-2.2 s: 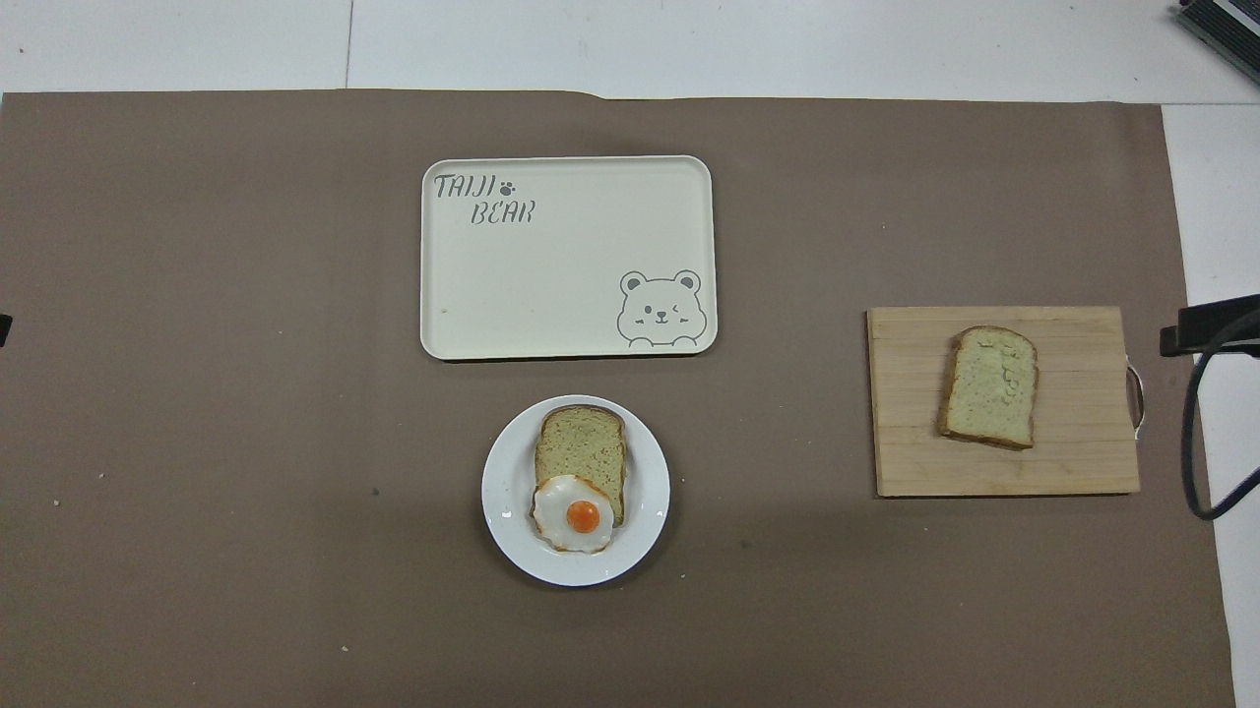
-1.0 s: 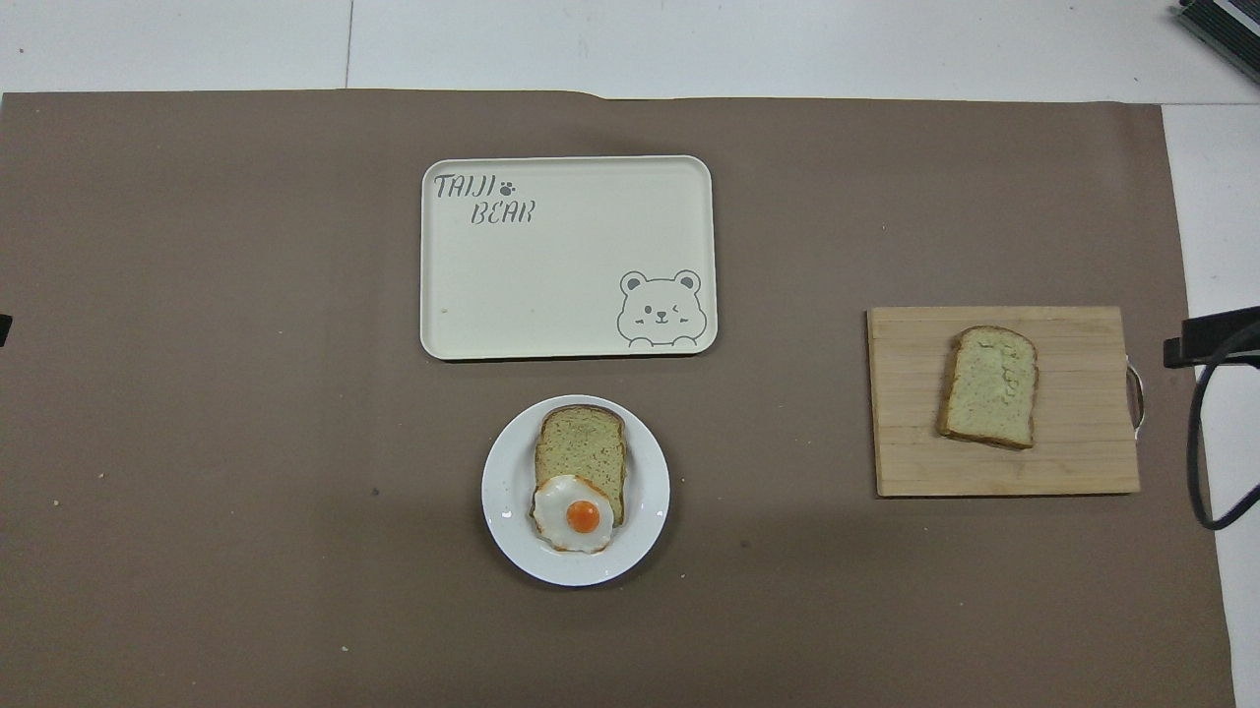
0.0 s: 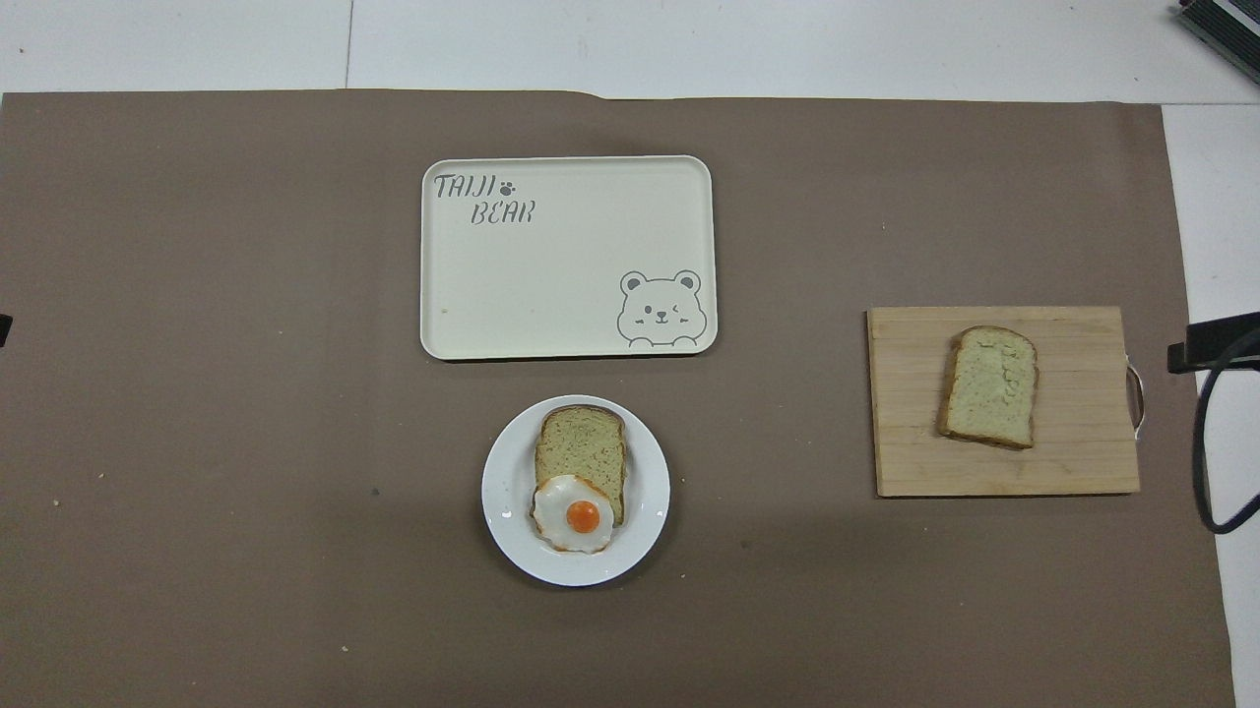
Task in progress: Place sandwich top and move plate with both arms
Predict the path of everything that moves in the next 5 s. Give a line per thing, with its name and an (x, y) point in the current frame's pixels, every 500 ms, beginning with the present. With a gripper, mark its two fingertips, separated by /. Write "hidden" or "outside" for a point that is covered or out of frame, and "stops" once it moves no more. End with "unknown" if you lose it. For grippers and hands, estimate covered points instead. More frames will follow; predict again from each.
robot's right gripper: outside/(1179, 358) outside/(1178, 362) outside/(1176, 365) outside/(1166, 376) (1245, 383)/(1137, 370) (1189, 374)/(1089, 364) (1185, 368)/(1086, 359) (1133, 338)/(1046, 338) (1102, 341)/(1026, 341) (1070, 373)/(1003, 366) (1049, 391)/(984, 385)

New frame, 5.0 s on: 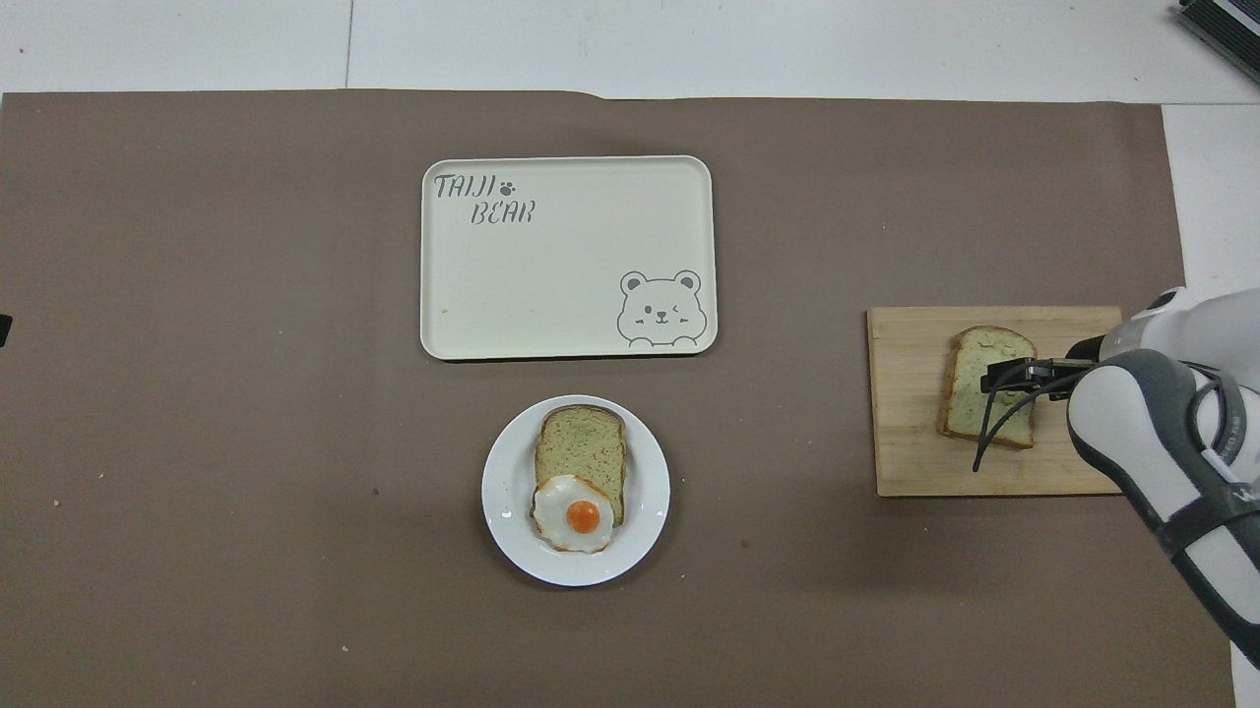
plain bread slice: (990, 387) (990, 387) (983, 385) (976, 383) (977, 377) (995, 378) (973, 387) (818, 398) (658, 404) (572, 434) (552, 469)
robot's right gripper: (1049, 391)/(985, 384) (1046, 396)/(982, 389) (1026, 399)/(991, 394) (1013, 396)/(1010, 396) (1017, 385)/(1015, 385) (1047, 374)/(1045, 374) (1035, 377)/(1033, 378) (856, 387)/(854, 388) (697, 406)/(695, 407) (579, 445)/(577, 445) (576, 481)/(574, 481)

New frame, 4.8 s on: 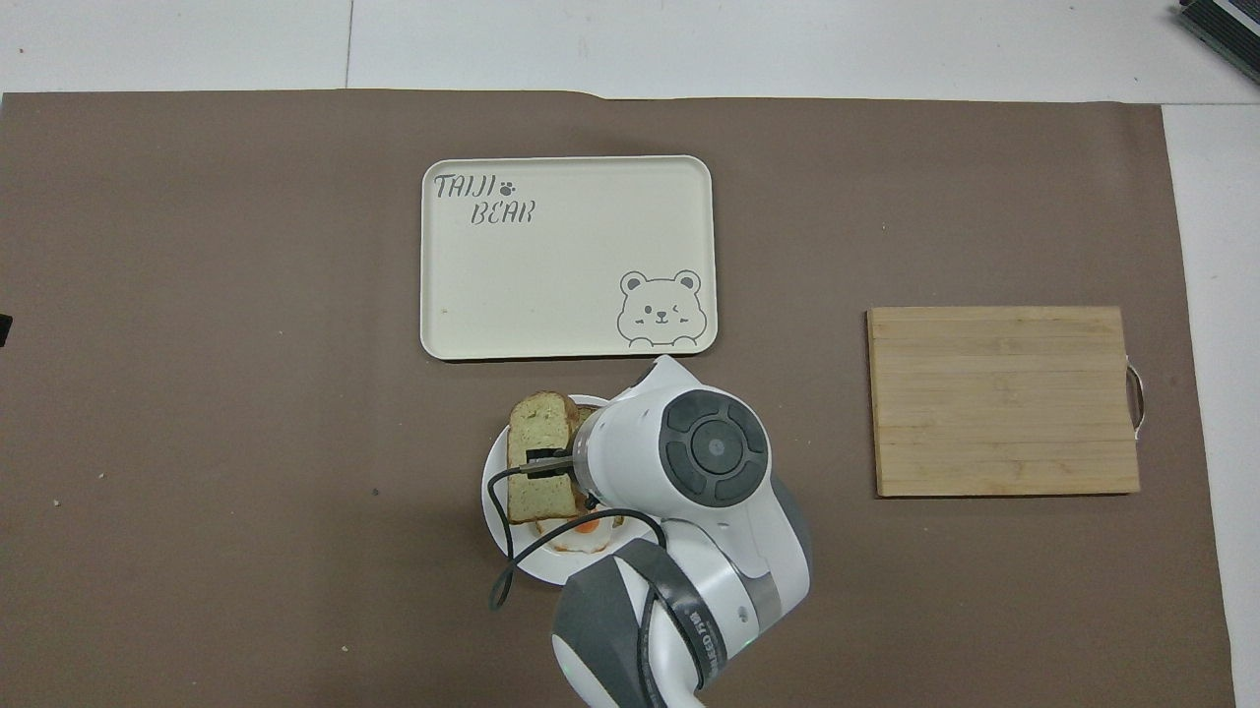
plain bread slice: (547, 456) (557, 482) (565, 482) (565, 482) (565, 482) (565, 482) (565, 482) (565, 482) (565, 482) (571, 480) (567, 451)
round white plate: (575, 490) (575, 490) (575, 490) (575, 490) (575, 490) (575, 490) (575, 490) (575, 490) (575, 490) (579, 490) (571, 461)
plain bread slice: (581, 466) (581, 466) (581, 466) (581, 466) (581, 466) (581, 466) (581, 466) (581, 466) (581, 466) (585, 465) (578, 435)
fried egg: (573, 513) (573, 513) (573, 513) (573, 513) (573, 513) (573, 513) (573, 513) (573, 513) (573, 513) (577, 513) (570, 484)
robot's left gripper: outside outside outside (0, 344)/outside (136, 388)/(49, 364) (318, 406)/(262, 403) (437, 438)/(403, 441) (470, 462)/(443, 463) (507, 472)/(483, 473) (510, 479)/(507, 479) (504, 460)/(501, 460)
robot's right gripper: (572, 461)/(570, 461) (586, 484)/(583, 485) (614, 471)/(588, 472) (687, 425)/(611, 426) (793, 395)/(712, 393) (930, 392)/(843, 395) (1076, 393)/(982, 388) (1177, 354)/(1069, 343) (1258, 352)/(1134, 351) (1237, 347)/(1118, 346) (1239, 348)/(1120, 346)

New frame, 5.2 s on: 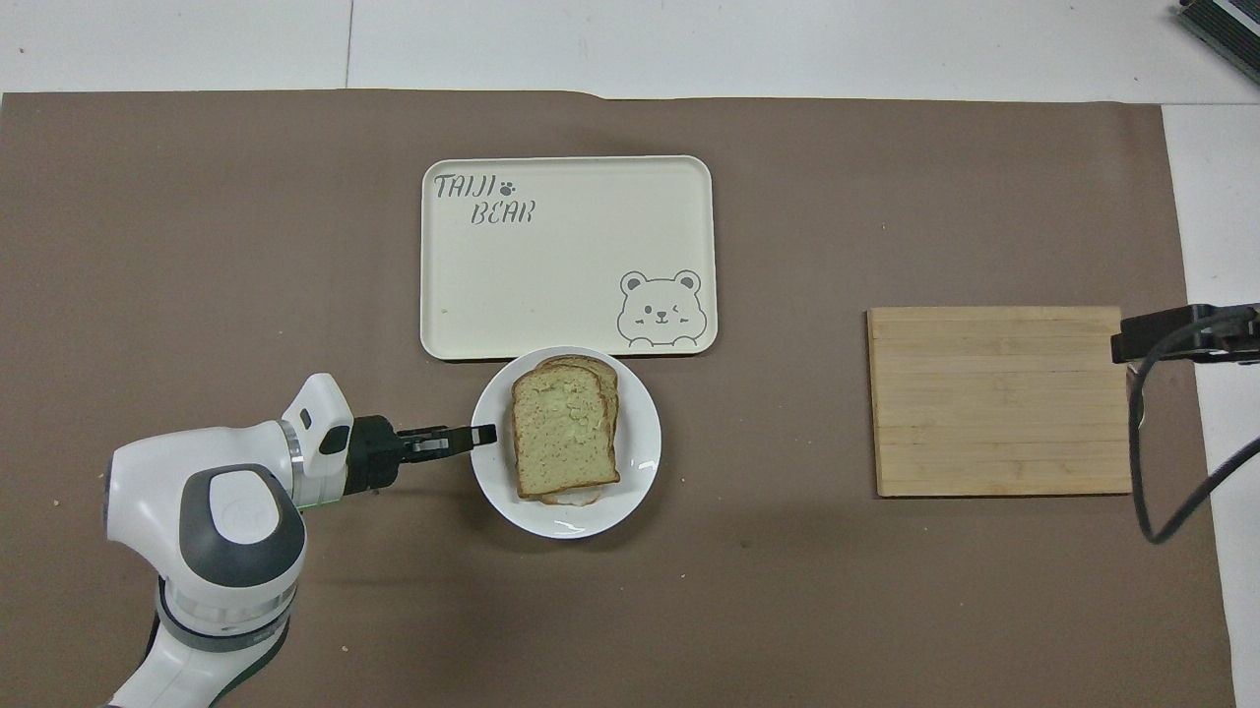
plain bread slice: (563, 433) (523, 332) (511, 229) (545, 218) (568, 237) (571, 248) stops
round white plate: (565, 442) (527, 344) (513, 241) (549, 230) (572, 247) (579, 256) stops
plain bread slice: (573, 417) (535, 318) (521, 218) (553, 210) (577, 228) stops
fried egg: (565, 466) (529, 369) (519, 269) (553, 257) (578, 271) (585, 279) stops
robot's left gripper: (492, 428)/(489, 428) (448, 333)/(446, 334) (436, 234)/(434, 236) (480, 226)/(478, 228) (512, 249)/(509, 250) (512, 252)/(477, 262) (416, 200)/(357, 203) (232, 221)/(149, 198) (60, 293)/outside outside outside

